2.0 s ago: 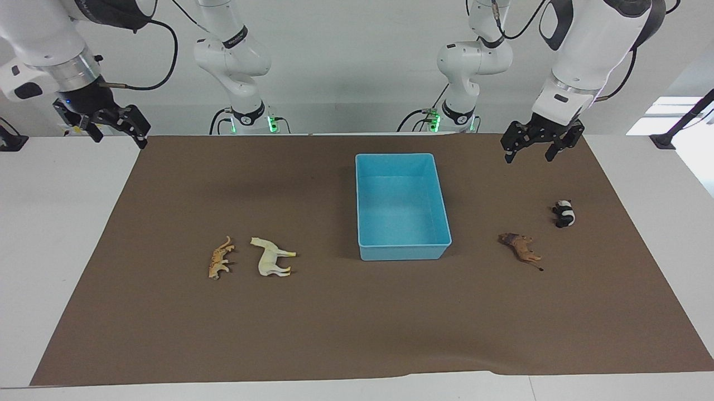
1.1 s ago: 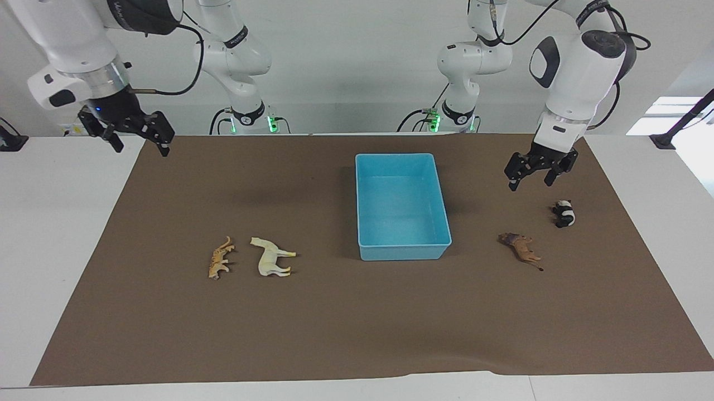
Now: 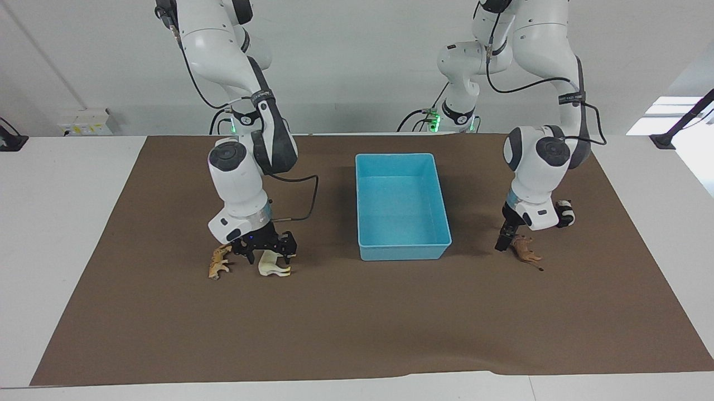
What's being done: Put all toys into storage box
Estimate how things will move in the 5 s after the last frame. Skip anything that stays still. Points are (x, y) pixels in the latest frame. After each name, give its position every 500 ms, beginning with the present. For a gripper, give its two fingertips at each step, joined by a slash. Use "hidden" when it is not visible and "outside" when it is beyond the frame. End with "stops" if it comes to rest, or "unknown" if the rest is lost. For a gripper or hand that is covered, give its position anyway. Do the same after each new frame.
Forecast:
brown toy lion: (520, 247) (521, 247) (524, 250) (490, 231) (427, 207) (392, 209) (389, 207) stops
cream toy horse: (271, 257) (271, 257) (272, 258) (262, 252) (249, 243) (280, 238) (343, 229) (403, 221) (385, 231) stops
robot's left gripper: (500, 250)/(509, 227) (510, 254)/(515, 230) (514, 251)/(516, 238) (512, 247)/(515, 235) (413, 199)/(423, 188) (451, 202)/(473, 185) (451, 202)/(473, 185) (472, 203)/(496, 188) (473, 203)/(498, 189) (473, 203)/(498, 189) (477, 202)/(505, 190)
robot's right gripper: (254, 262)/(286, 263) (254, 262)/(285, 261) (261, 263)/(281, 262) (259, 257)/(274, 257) (236, 242)/(253, 242) (243, 240)/(260, 240) (353, 202)/(370, 203) (391, 222)/(405, 224) (375, 216)/(405, 220) (289, 223)/(328, 230) (189, 255)/(225, 265)

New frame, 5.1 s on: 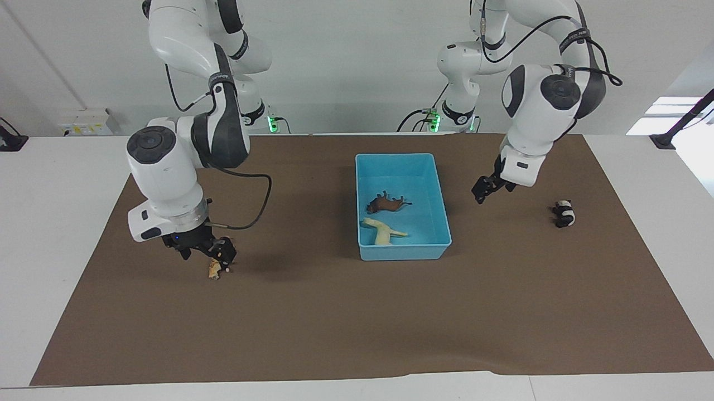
black and white toy panda: (563, 214) (563, 214) (563, 214) (563, 214) (563, 214) (562, 215) (543, 210) (464, 195) (424, 211) (416, 216) (417, 219)
orange toy tiger: (220, 258) (220, 258) (220, 258) (218, 259) (216, 262) (213, 258) (202, 244) (200, 228) (202, 225) (263, 224) (340, 223)
robot's left gripper: (481, 202)/(508, 190) (502, 202)/(528, 191) (566, 198)/(597, 194) (576, 211)/(608, 211) (555, 214)/(585, 215) (557, 217)/(573, 216) (539, 212)/(556, 209) (447, 193)/(461, 186) (424, 195)/(447, 184) (471, 161)/(501, 150) (500, 146)/(535, 143)
robot's right gripper: (189, 258)/(224, 267) (199, 257)/(230, 263) (200, 261)/(230, 267) (203, 265)/(229, 270) (211, 269)/(221, 271) (208, 266)/(218, 268) (197, 249)/(209, 251) (195, 232)/(208, 234) (197, 231)/(209, 233) (258, 219)/(270, 220) (368, 207)/(380, 208)

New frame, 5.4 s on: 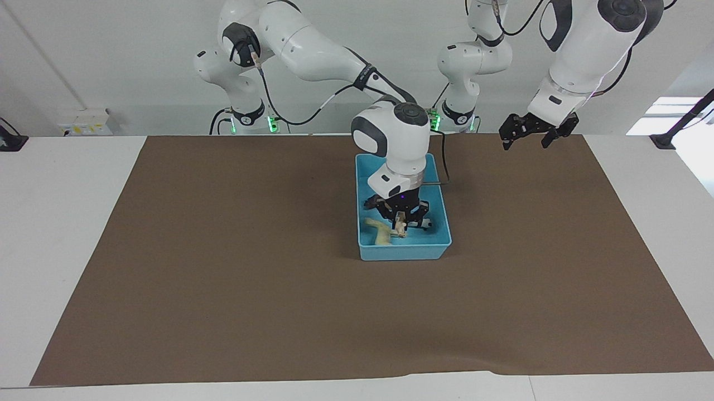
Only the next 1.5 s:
robot's right gripper: (394, 228)/(404, 230) (378, 219)/(409, 227) (271, 206)/(310, 213) (143, 202)/(189, 206)

